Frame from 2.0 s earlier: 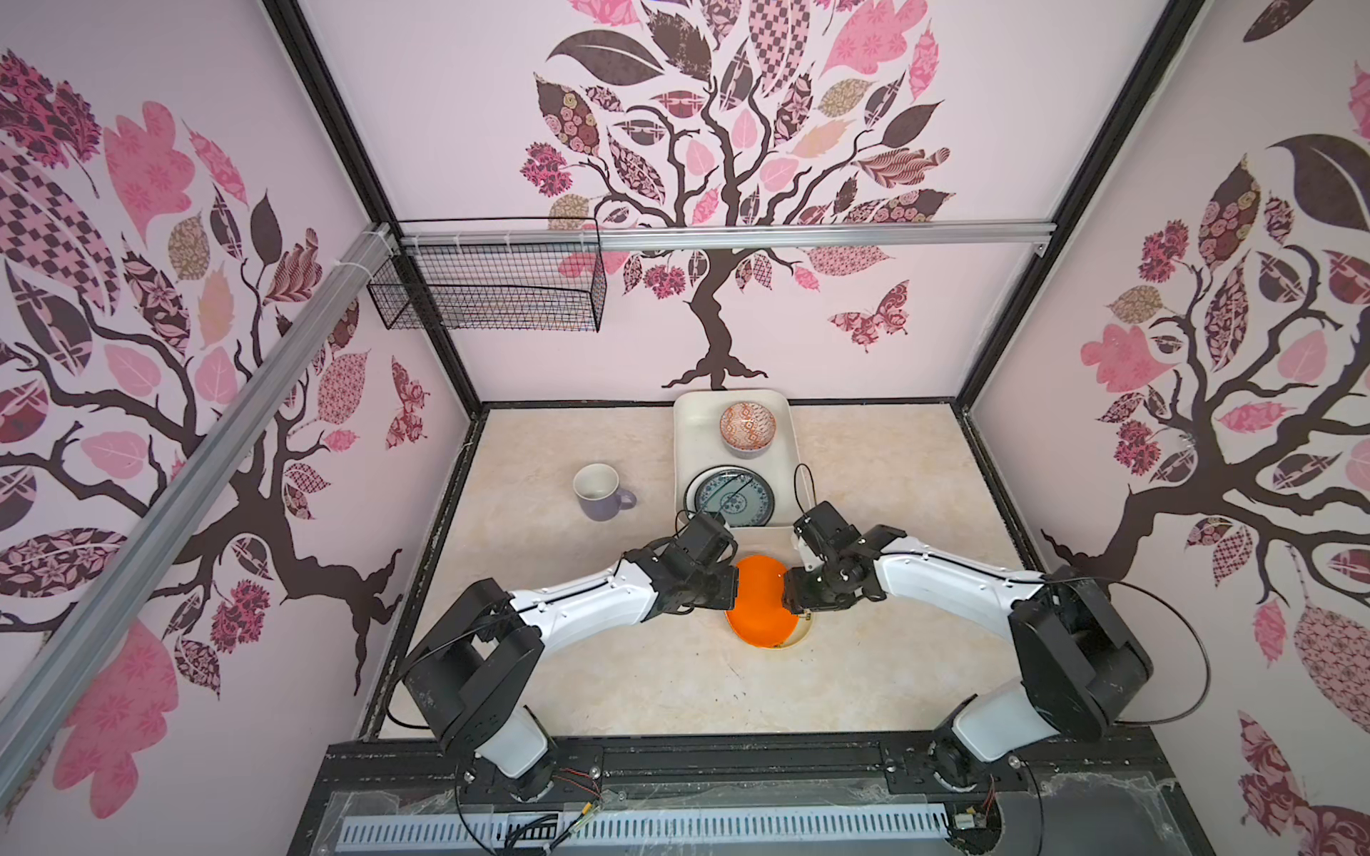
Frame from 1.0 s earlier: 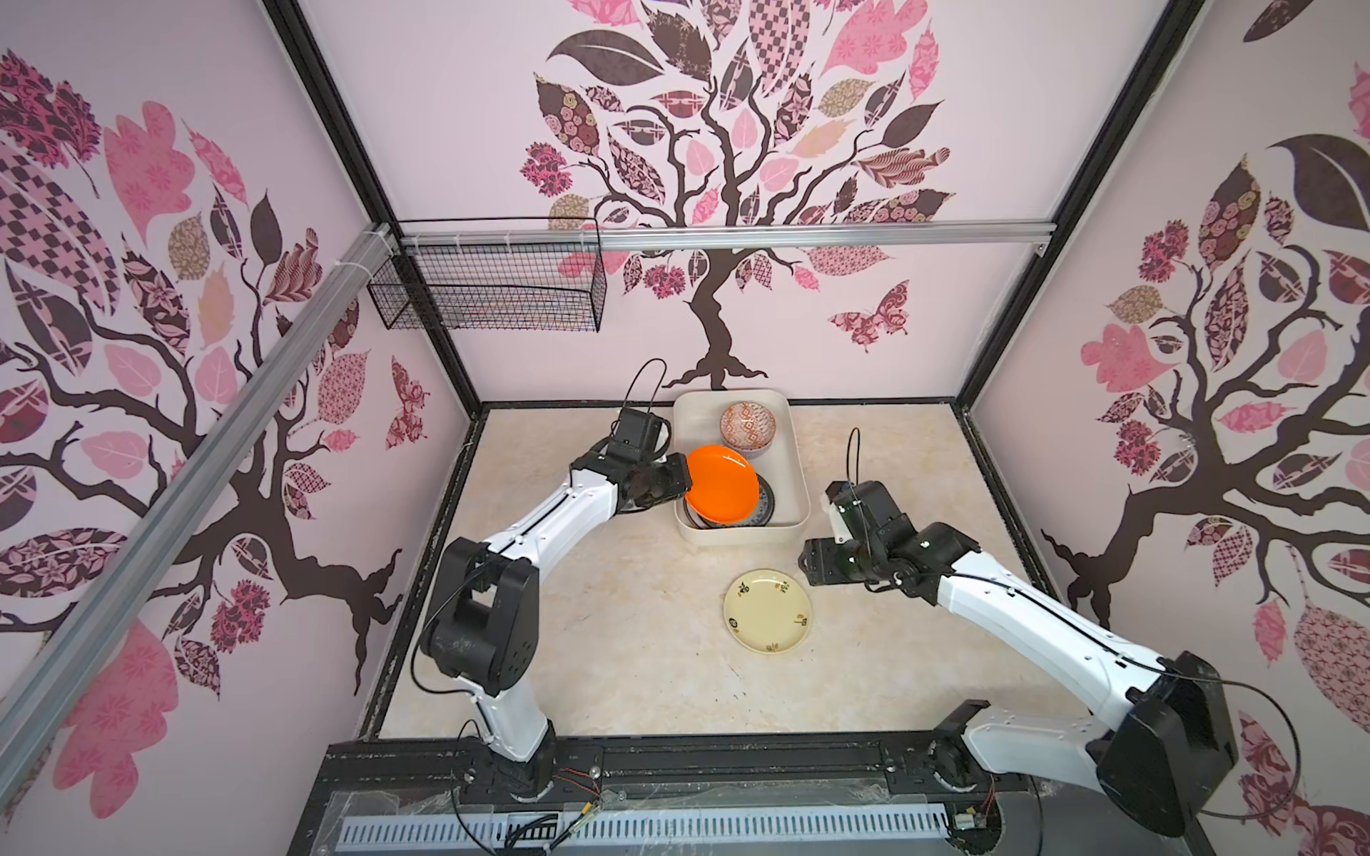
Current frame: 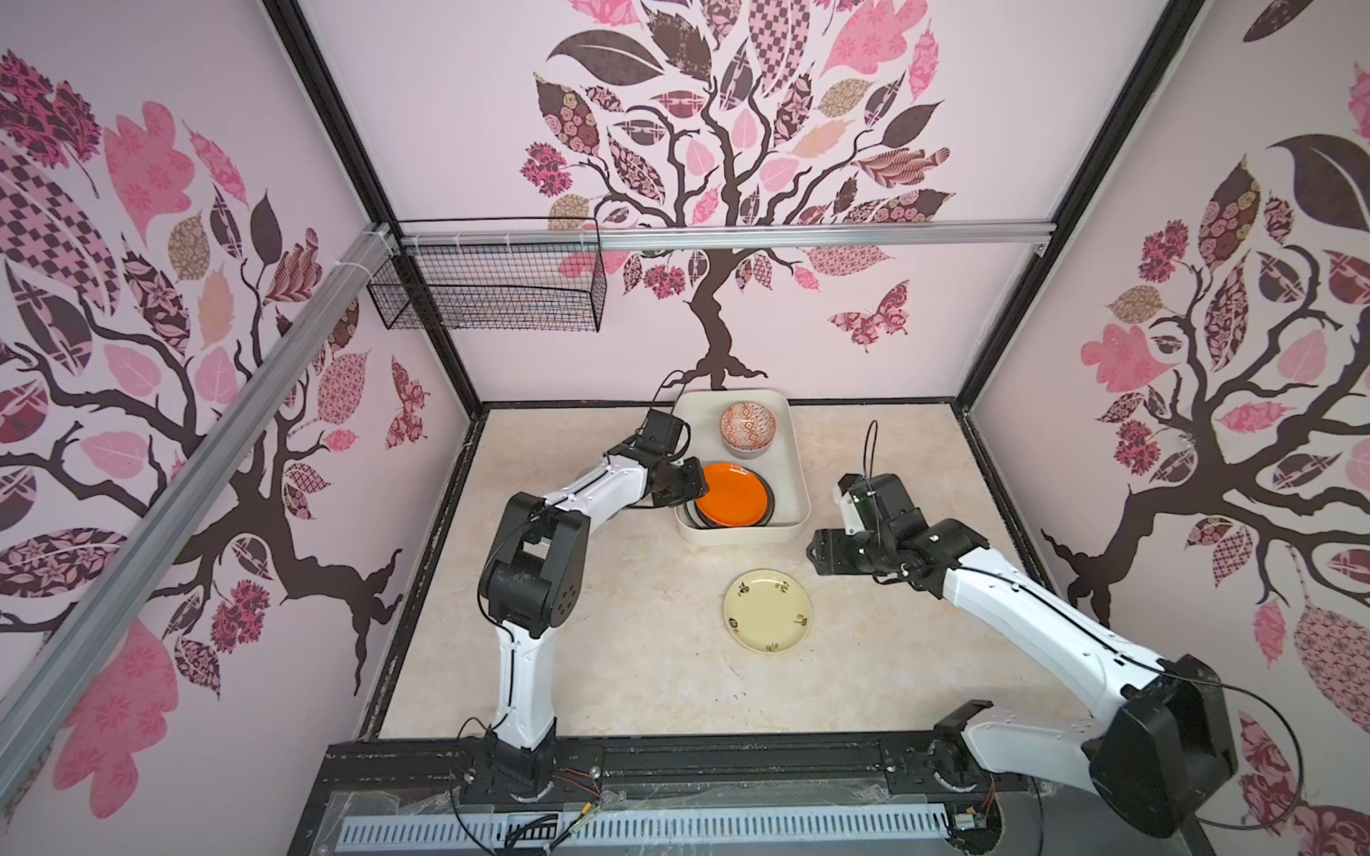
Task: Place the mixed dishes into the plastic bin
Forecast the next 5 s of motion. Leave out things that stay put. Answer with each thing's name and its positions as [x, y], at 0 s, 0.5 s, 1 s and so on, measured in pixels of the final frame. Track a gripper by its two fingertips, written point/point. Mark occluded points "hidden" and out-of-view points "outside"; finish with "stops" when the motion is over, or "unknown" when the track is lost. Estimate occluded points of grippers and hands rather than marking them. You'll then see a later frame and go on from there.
cream floral plate: [766, 610] [766, 610] [766, 610] [766, 610] [765, 610] [760, 610] [760, 592] [751, 539] [740, 494] stops
robot's left gripper: [694, 491]/[706, 487] [699, 492]/[716, 487] [685, 490]/[723, 480] [662, 522]/[712, 518] [610, 574]/[663, 569] [607, 578]/[661, 572] [603, 576]/[657, 570] [589, 570]/[643, 559] stops
robot's right gripper: [807, 552]/[842, 552] [808, 556]/[843, 556] [808, 558]/[844, 558] [803, 600]/[832, 603] [793, 614]/[810, 616] [789, 603]/[791, 604] [798, 589]/[800, 589] [788, 529]/[790, 530] [772, 487]/[774, 487] stops

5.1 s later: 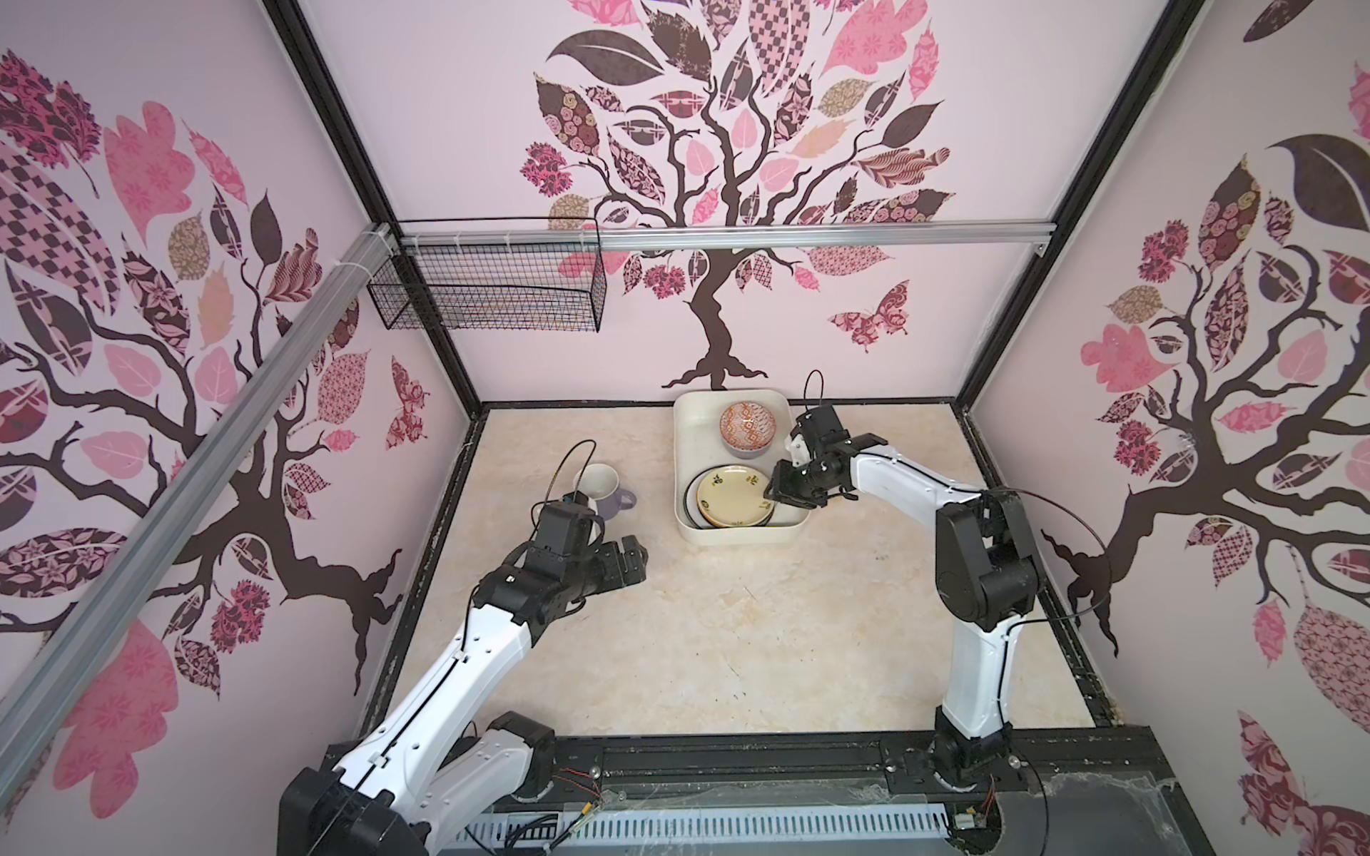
cream floral plate: [736, 496] [736, 496] [736, 496] [736, 496] [736, 496] [736, 496] [737, 497] [741, 501] [759, 524] [780, 558] [783, 572]
white plastic bin: [739, 467] [739, 467] [739, 467] [739, 467] [739, 467] [739, 467] [740, 467] [750, 473] [776, 492] [801, 526] [804, 540]
red patterned bowl: [747, 428] [747, 428] [747, 428] [747, 428] [747, 428] [747, 428] [750, 429] [775, 439] [807, 462] [837, 494] [839, 505]
dark-rimmed blue patterned plate: [730, 499] [730, 499] [730, 499] [730, 499] [730, 499] [730, 499] [730, 499] [734, 503] [752, 522] [773, 556] [778, 570]
robot's right gripper: [764, 494]/[780, 499] [764, 519]/[781, 520] [774, 526]/[791, 527] [765, 569]/[794, 561] [751, 550]/[783, 536] [732, 538]/[761, 523] [733, 536]/[748, 527] [728, 538]/[735, 534] [743, 560]/[748, 557] [760, 600]/[765, 596] [765, 610]/[790, 597]

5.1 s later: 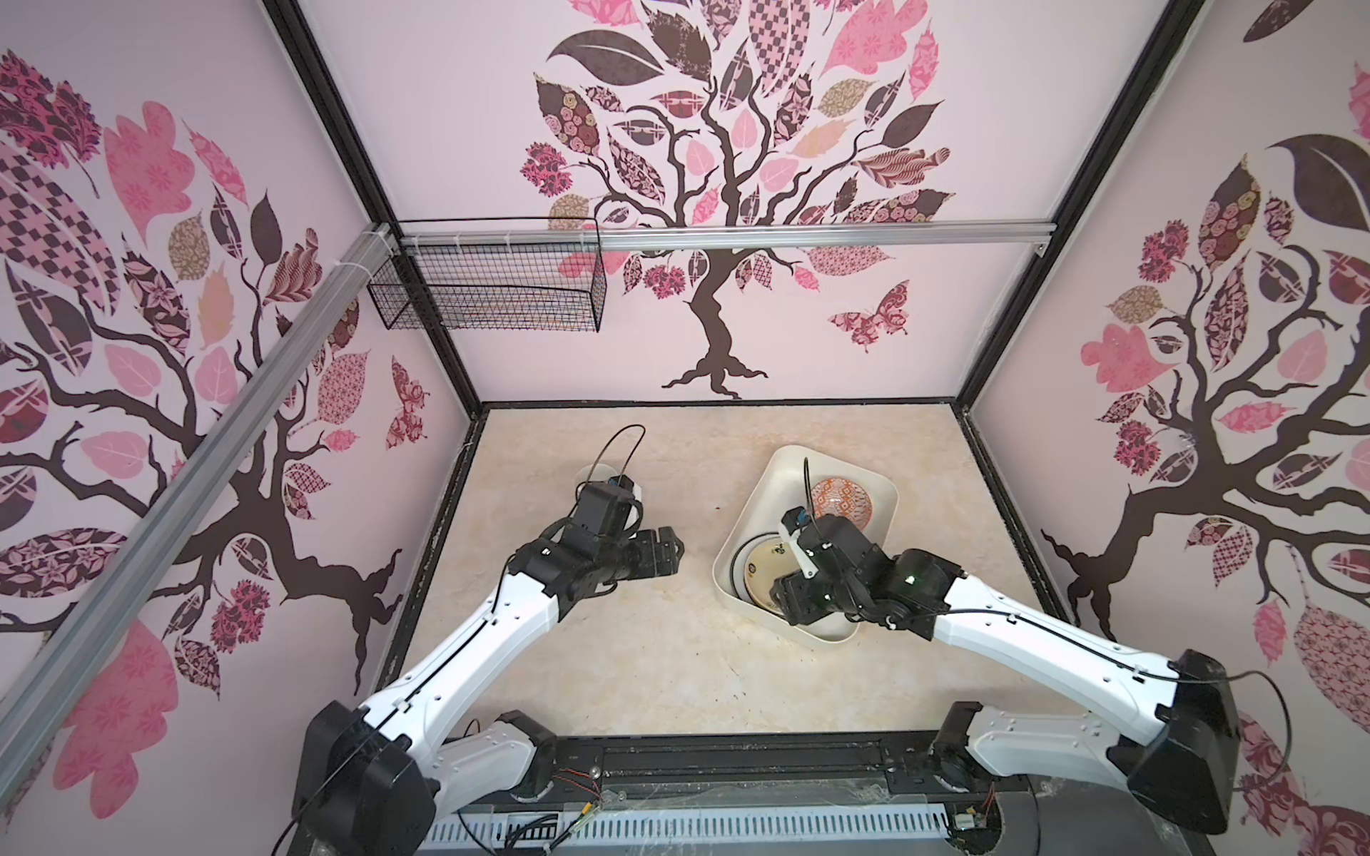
cream floral plate: [784, 576] [787, 577] [788, 578] [787, 579] [779, 583] [756, 595] [744, 599] stops
white plastic bin: [805, 544] [805, 545] [805, 546] [802, 547] [791, 549] [766, 554] [752, 559] stops
red patterned bowl: [839, 507] [838, 507] [837, 507] [833, 508] [818, 510] [785, 512] [773, 512] [777, 507] stops
dark-rimmed blue patterned plate: [779, 574] [780, 575] [781, 576] [780, 577] [772, 581] [749, 593] [737, 599] stops
robot's left gripper: [636, 554]/[682, 549] [681, 533]/[719, 534] [706, 536]/[736, 540] [721, 544]/[730, 546] [706, 563]/[709, 564] [678, 587]/[680, 587] [659, 585]/[679, 585] [650, 587]/[672, 587] [650, 589]/[672, 589] [640, 586]/[661, 584] [583, 516]/[611, 506]
robot's right gripper: [772, 594]/[804, 580] [808, 556]/[850, 553] [813, 550]/[856, 550] [814, 552]/[855, 552] [805, 557]/[845, 555] [779, 557]/[813, 555] [731, 562]/[762, 559] [717, 557]/[746, 554] [726, 551]/[755, 549] [741, 546]/[771, 545] [728, 533]/[765, 526]

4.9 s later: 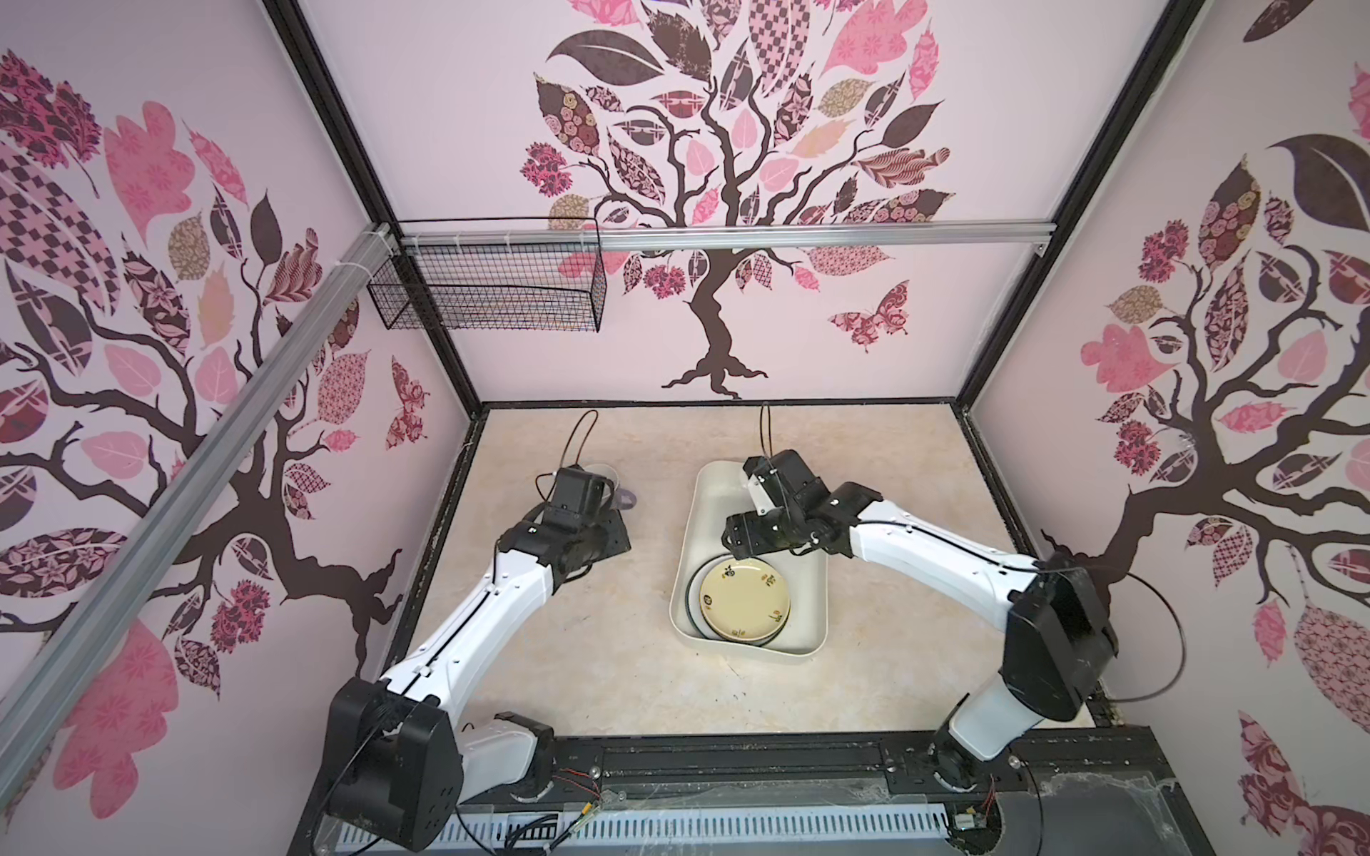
lavender mug: [602, 492] [602, 492] [602, 492] [606, 488] [640, 479] [708, 476] [728, 492] [723, 509] stops
robot's left gripper: [597, 539]/[625, 530] [562, 509]/[588, 496] [569, 504]/[592, 492] [580, 493]/[583, 492] [599, 488]/[602, 487] [687, 463]/[691, 463] [700, 484]/[704, 485] [698, 502]/[702, 503] [696, 505]/[708, 506] [670, 494]/[721, 496] [554, 537]/[610, 531]
robot's right gripper: [724, 540]/[761, 533] [732, 559]/[775, 548] [742, 561]/[784, 547] [743, 561]/[785, 547] [744, 563]/[787, 550] [754, 566]/[798, 554] [764, 565]/[809, 554] [766, 571]/[812, 560] [771, 576]/[817, 565] [774, 573]/[820, 563] [796, 573]/[848, 565]

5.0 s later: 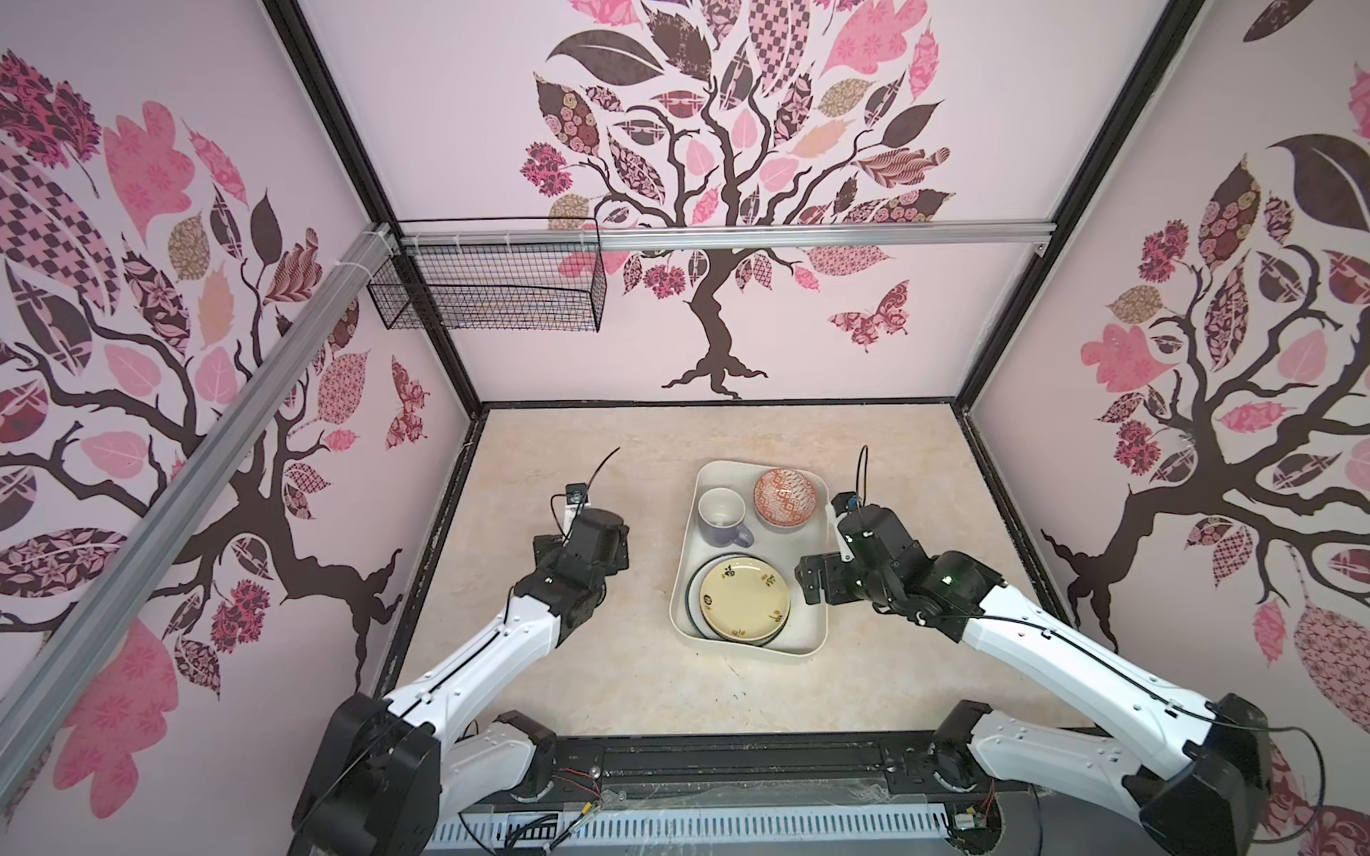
robot's left gripper: [554, 537]/[610, 531] [506, 529]/[564, 514] [500, 536]/[553, 520] [514, 531]/[565, 520] stops
robot's right gripper: [796, 573]/[848, 565] [846, 560]/[902, 564] [871, 513]/[925, 521] [865, 506]/[918, 510] [883, 513]/[938, 523] [887, 511]/[941, 523] [880, 508]/[933, 514] [870, 508]/[920, 510] stops

